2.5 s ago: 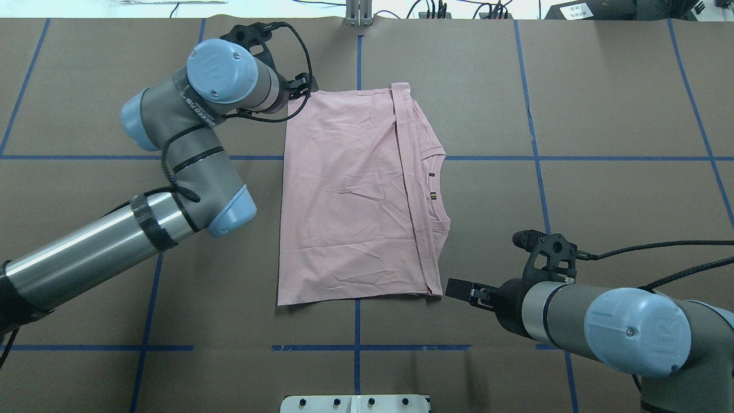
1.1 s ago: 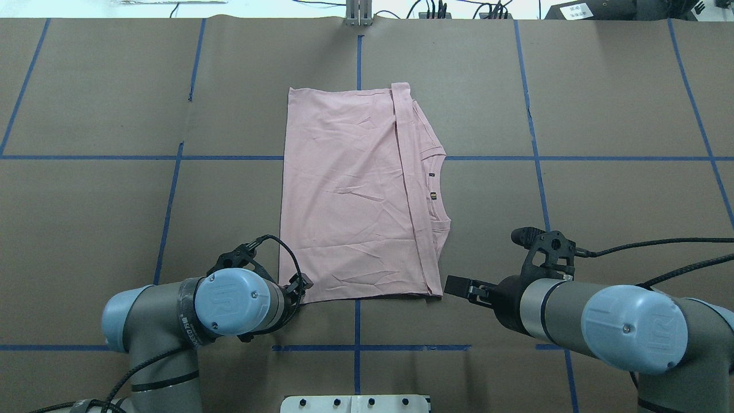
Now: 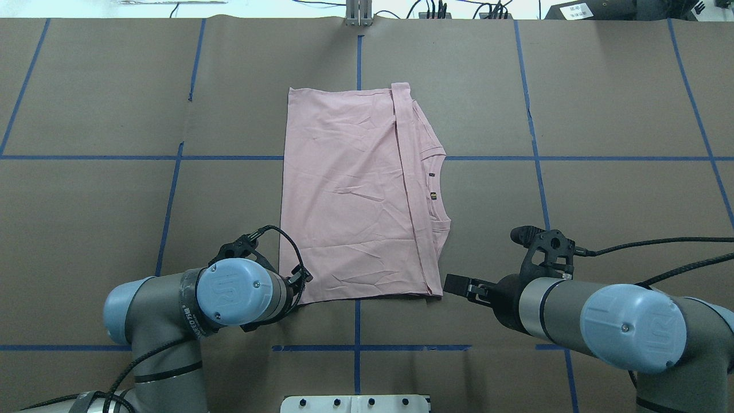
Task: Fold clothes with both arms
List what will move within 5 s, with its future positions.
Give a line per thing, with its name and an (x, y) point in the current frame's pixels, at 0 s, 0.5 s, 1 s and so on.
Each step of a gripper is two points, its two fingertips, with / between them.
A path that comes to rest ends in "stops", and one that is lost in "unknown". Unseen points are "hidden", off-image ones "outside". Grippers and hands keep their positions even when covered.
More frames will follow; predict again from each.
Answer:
robot's left gripper: (272, 310)/(302, 285) (274, 307)/(301, 284) (288, 297)/(292, 293) (291, 289)/(291, 288) stops
robot's right gripper: (449, 285)/(493, 298) (449, 284)/(494, 298) (450, 284)/(494, 297) (448, 288)/(492, 301) (413, 280)/(457, 296) (398, 260)/(439, 278) (400, 265)/(440, 284) (403, 268)/(442, 286) (410, 274)/(432, 284) (412, 277)/(430, 285) (402, 271)/(441, 290)

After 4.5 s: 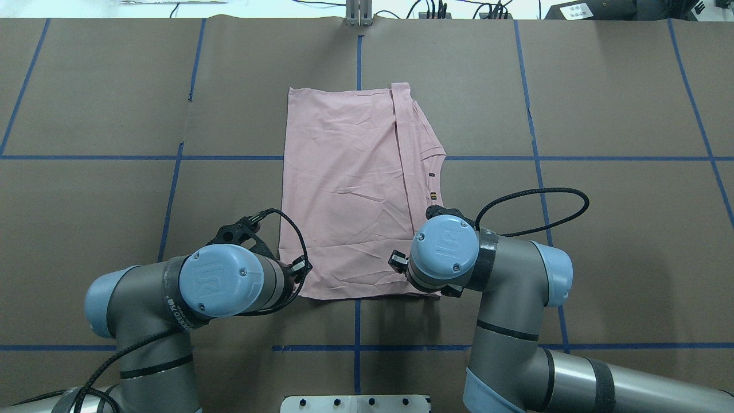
pink shirt: (360, 195) (360, 195) (360, 195) (360, 196) (361, 197) (361, 200) (361, 215) (360, 248) (361, 249) (363, 233) (366, 221)
robot's left gripper: (292, 285)/(292, 284) (291, 284)/(292, 283) (291, 284)/(292, 283) (291, 284)/(292, 283) (292, 283)/(292, 283) (293, 284)/(294, 284) (288, 304)/(288, 303) (287, 357)/(288, 357) (287, 333)/(288, 332) (290, 272)/(291, 271) (294, 227)/(295, 226)
robot's right gripper: (412, 277)/(430, 285) (402, 271)/(442, 290) (403, 272)/(443, 291) (409, 276)/(435, 288) (414, 280)/(426, 286) (413, 278)/(416, 280) (416, 285)/(419, 286) (412, 329)/(416, 331) (416, 297)/(419, 299) (410, 255)/(413, 256) (408, 213)/(411, 215)

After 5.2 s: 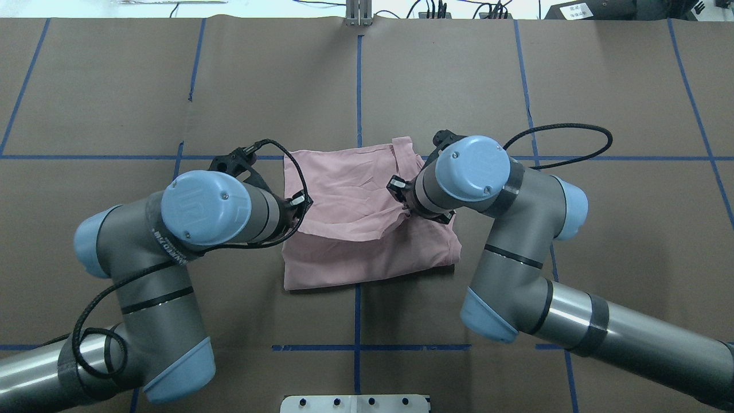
pink shirt: (367, 217) (364, 187) (361, 157) (359, 133) (361, 125) stops
robot's left gripper: (295, 199)/(296, 198) (283, 148)/(283, 147) (282, 128)/(283, 127) (286, 111)/(286, 111) (268, 91)/(291, 73) (256, 86)/(288, 62) (210, 106)/(248, 86) (114, 120)/(161, 111) outside/(2, 125) outside outside
robot's right gripper: (402, 185)/(404, 187) (395, 130)/(397, 132) (384, 106)/(387, 108) (395, 95)/(397, 97) (391, 64)/(407, 76) (391, 40)/(423, 63) (452, 55)/(491, 66) (595, 97)/(642, 94) outside outside outside

